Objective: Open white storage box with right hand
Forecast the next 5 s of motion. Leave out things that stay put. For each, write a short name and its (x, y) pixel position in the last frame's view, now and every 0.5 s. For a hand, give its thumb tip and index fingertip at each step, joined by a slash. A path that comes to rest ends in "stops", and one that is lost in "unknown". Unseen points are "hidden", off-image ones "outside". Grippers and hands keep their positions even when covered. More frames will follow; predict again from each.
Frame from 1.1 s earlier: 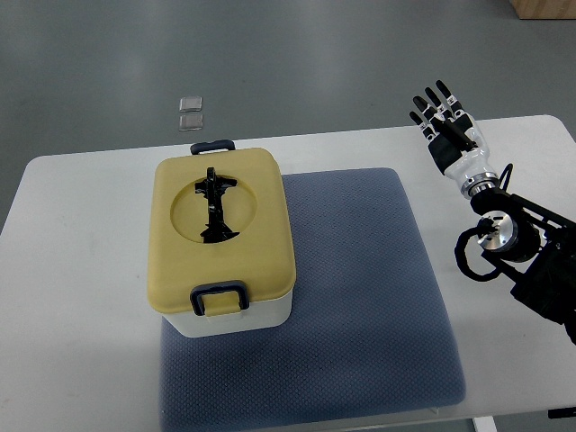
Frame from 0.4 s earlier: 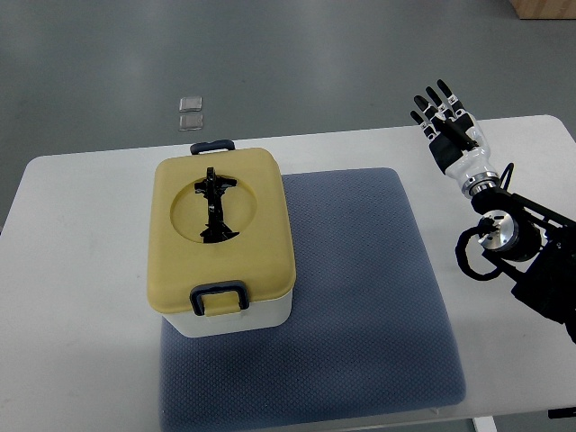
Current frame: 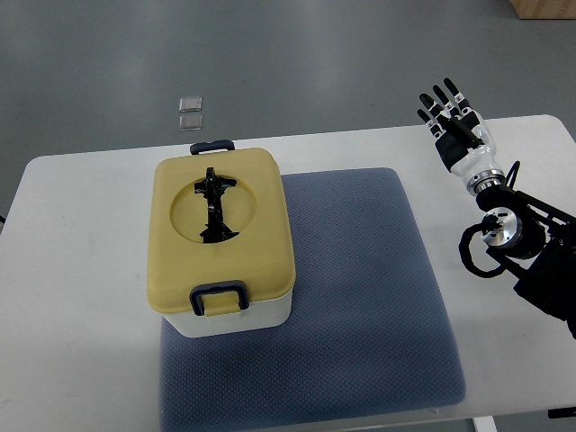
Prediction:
yellow box lid with black handle: (220, 229) (220, 229) (220, 229) (220, 229) (220, 229) (220, 229) (218, 230) (208, 219) (226, 175) (310, 144) (337, 180)
white and black robot hand: (444, 121)/(419, 112) (416, 106)/(398, 85) (324, 81)/(327, 44) (263, 154)/(192, 93) (237, 204)/(155, 186) (227, 207)/(179, 211) (223, 210)/(194, 221) (216, 200)/(188, 211) (238, 154)/(210, 162) (326, 123)/(299, 124) (353, 162)/(329, 162)

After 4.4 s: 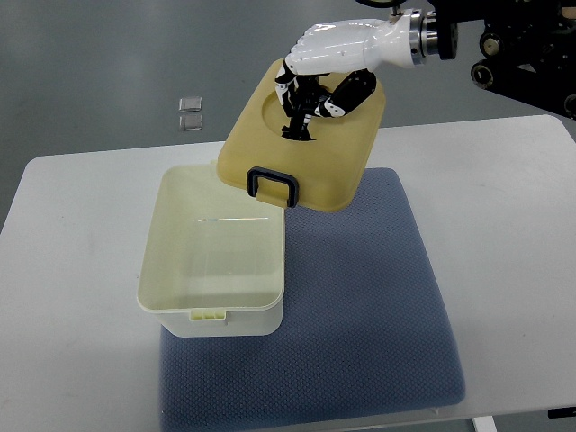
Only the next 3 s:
yellow box lid with black handle: (302, 134) (329, 170) (356, 205) (357, 228) (358, 233) stops
white and black robot hand: (318, 112)/(291, 113) (346, 151)/(321, 152) (373, 190)/(351, 190) (372, 214)/(345, 210) (373, 217)/(322, 186) (361, 175)/(337, 139) (348, 134)/(357, 98)

